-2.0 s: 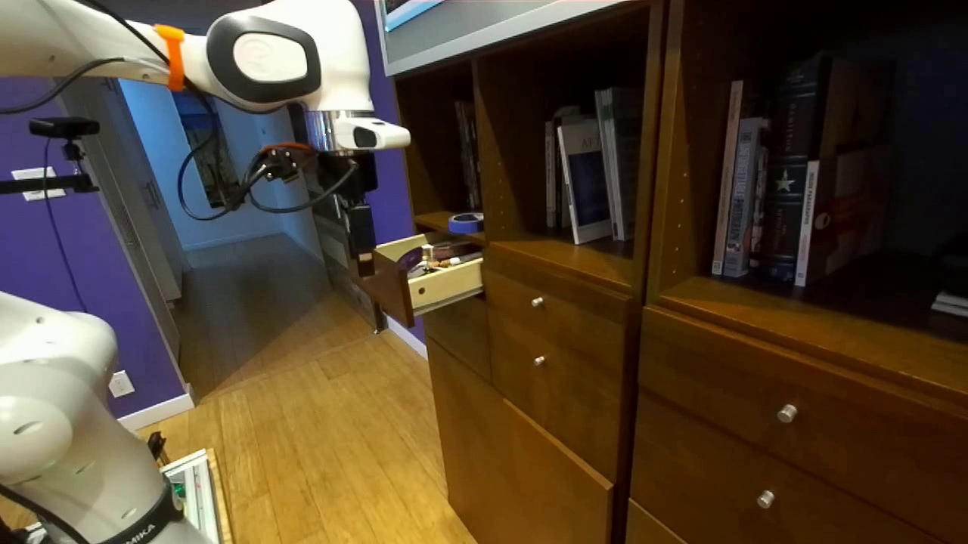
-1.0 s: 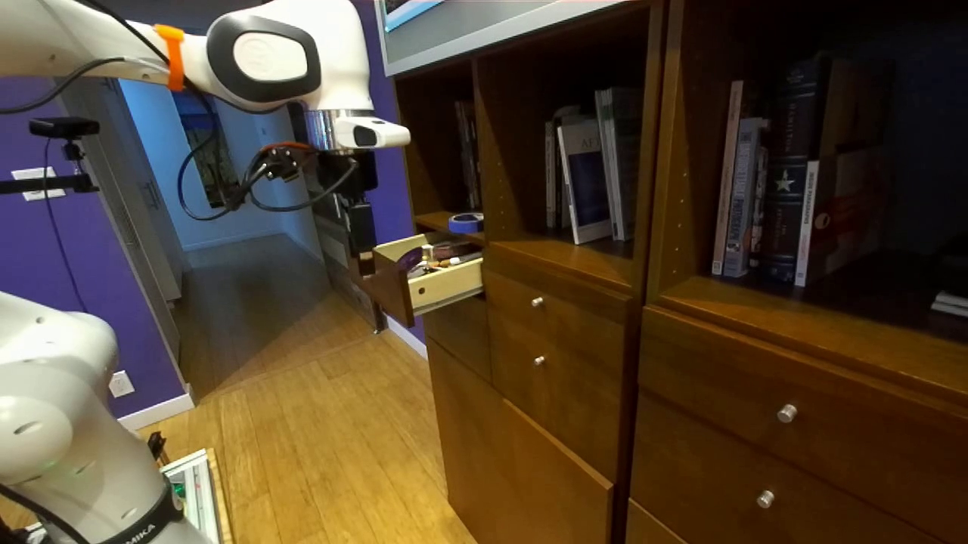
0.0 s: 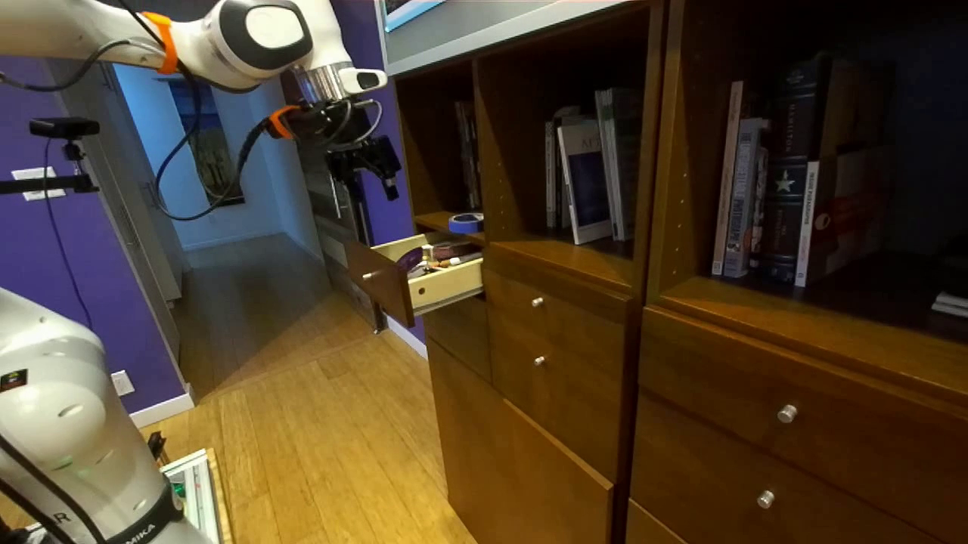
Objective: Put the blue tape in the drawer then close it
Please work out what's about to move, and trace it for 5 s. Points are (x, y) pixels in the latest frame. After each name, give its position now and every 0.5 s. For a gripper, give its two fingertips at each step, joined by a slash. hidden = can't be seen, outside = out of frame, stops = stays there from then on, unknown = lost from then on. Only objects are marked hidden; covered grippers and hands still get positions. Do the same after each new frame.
blue tape roll: (466, 224) (466, 224) (466, 224) (466, 224) (466, 224) (465, 224) (464, 224) (442, 222) (424, 234) (430, 253) (445, 255)
gripper: (395, 199)/(363, 202) (422, 207)/(387, 212) (429, 202)/(393, 210) (447, 212)/(410, 220) (456, 209)/(420, 219) (458, 220)/(431, 226) (449, 225)/(441, 227) (429, 224)/(423, 224) (410, 232)/(404, 232) (417, 251)/(411, 251) (431, 254)/(426, 254)

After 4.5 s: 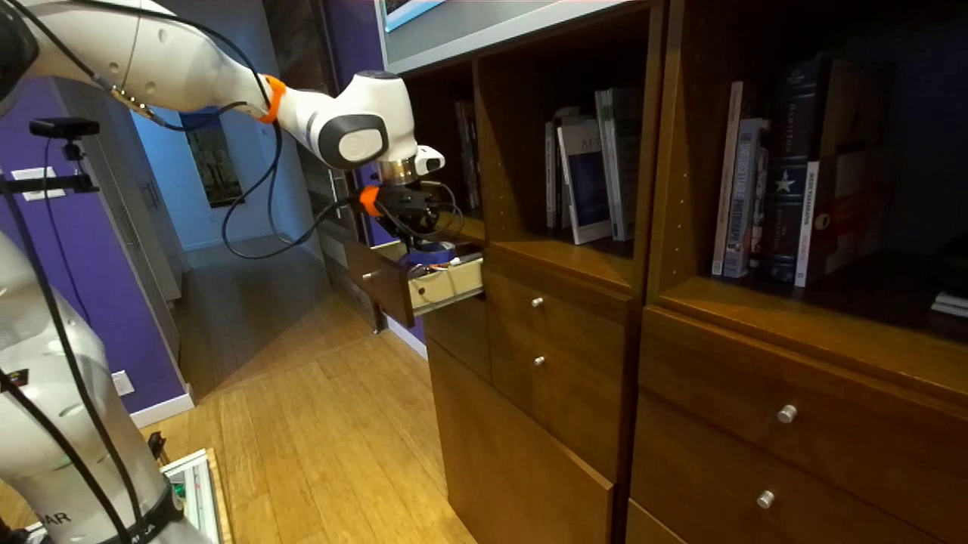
blue tape roll: (431, 254) (445, 255) (451, 257) (451, 258) (452, 260) (452, 260) (453, 260) (455, 259) (457, 258) hidden hidden
wooden drawer with metal knob: (420, 272) (420, 272) (420, 272) (420, 272) (420, 272) (420, 272) (421, 272) (424, 271) (429, 270) (447, 264) (465, 258)
gripper: (418, 252)/(413, 251) (432, 254)/(427, 253) (440, 254)/(435, 254) (449, 250)/(433, 250) (435, 232)/(400, 228) (406, 234)/(373, 227) (371, 257)/(347, 244) (372, 276)/(354, 260) (400, 279)/(382, 262) (430, 275)/(410, 260) (449, 275)/(428, 261)

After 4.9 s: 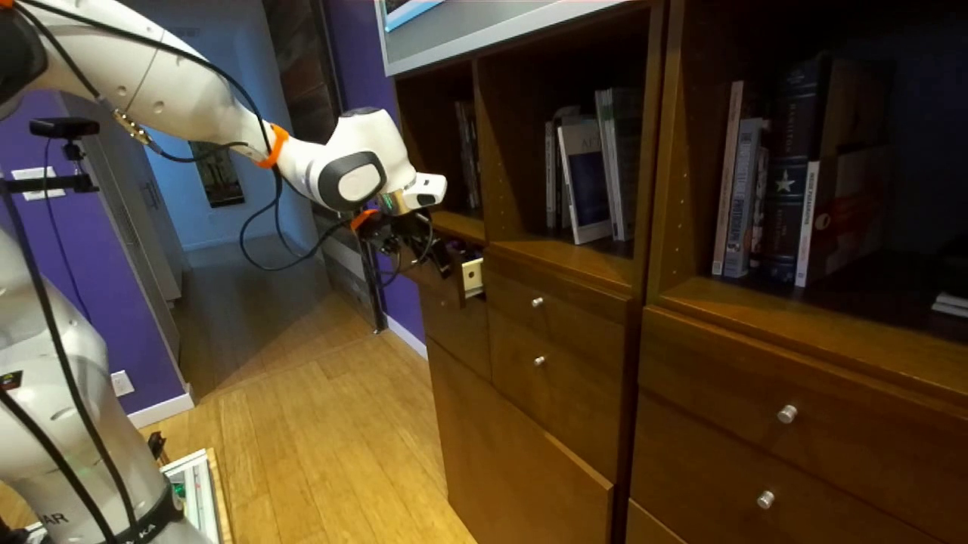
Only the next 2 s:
gripper: (446, 276)/(425, 262) (464, 268)/(441, 255) (459, 264)/(435, 253) (428, 255)/(402, 245) (402, 246)/(377, 236)

